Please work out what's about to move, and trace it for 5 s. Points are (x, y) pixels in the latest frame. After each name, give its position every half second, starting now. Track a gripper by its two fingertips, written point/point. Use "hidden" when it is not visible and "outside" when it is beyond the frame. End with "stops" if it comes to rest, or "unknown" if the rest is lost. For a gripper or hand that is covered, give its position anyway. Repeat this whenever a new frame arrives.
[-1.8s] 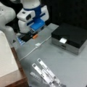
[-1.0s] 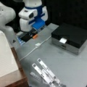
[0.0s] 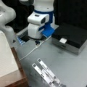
gripper: (38, 44)/(46, 38) (37, 41)/(44, 38) (35, 42)/(40, 40) (27, 40)/(32, 39) (15, 39)/(21, 39) (3, 36)/(10, 37) (3, 37)/(9, 37) (2, 39)/(7, 40) (1, 41)/(4, 42) (0, 41)/(4, 42) (2, 42)/(3, 42)

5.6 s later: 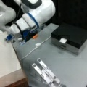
white spiral notebook: (7, 56) (13, 46) (23, 40) (33, 42) (39, 49) (40, 56) (40, 61) (40, 66) (39, 70) (39, 71) (39, 68)
gripper: (6, 41)/(6, 41) (16, 32)/(16, 32) (26, 26)/(26, 26) (34, 28)/(34, 28) (40, 35)/(40, 35) (41, 42)/(40, 43) (42, 49)/(41, 49) (41, 52)/(41, 53) (39, 58)/(39, 58) (39, 58)/(39, 58) (40, 56)/(39, 56)

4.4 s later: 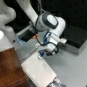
white spiral notebook: (38, 71) (39, 68) (39, 68) (41, 70) stops
gripper: (39, 58)/(39, 58) (40, 56)/(39, 56) (39, 55)/(39, 55) (41, 55)/(38, 55) (43, 54)/(37, 55) (43, 45)/(38, 48) (39, 40)/(37, 41) (36, 32)/(38, 32) (34, 31)/(40, 28) (31, 32)/(38, 27) (28, 31)/(35, 26)

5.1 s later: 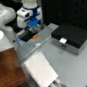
gripper: (27, 31)/(35, 26) (25, 32)/(33, 27) (27, 31)/(32, 28) (28, 31)/(29, 30) (28, 33)/(28, 33) (30, 36)/(30, 35) (32, 38)/(32, 38) (34, 40)/(34, 40) (35, 41)/(35, 41) (35, 43)/(35, 43) (35, 45)/(35, 45)

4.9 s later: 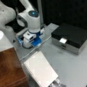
gripper: (35, 45)/(35, 45) (36, 46)/(36, 46) (37, 48)/(37, 48) (36, 47)/(36, 47) (35, 44)/(35, 44) (36, 42)/(36, 42) (35, 39)/(35, 39) (32, 38)/(35, 36) (31, 37)/(38, 33) (35, 34)/(42, 28) (40, 29)/(48, 22)

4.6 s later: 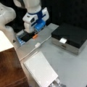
gripper: (36, 33)/(43, 27) (41, 28)/(48, 21) (45, 29)/(52, 20) (48, 35)/(55, 25) (53, 40)/(60, 29) (57, 41)/(64, 31) (58, 43)/(65, 33) (57, 45)/(62, 36) (57, 45)/(62, 36) (58, 45)/(63, 36) (59, 45)/(63, 35)

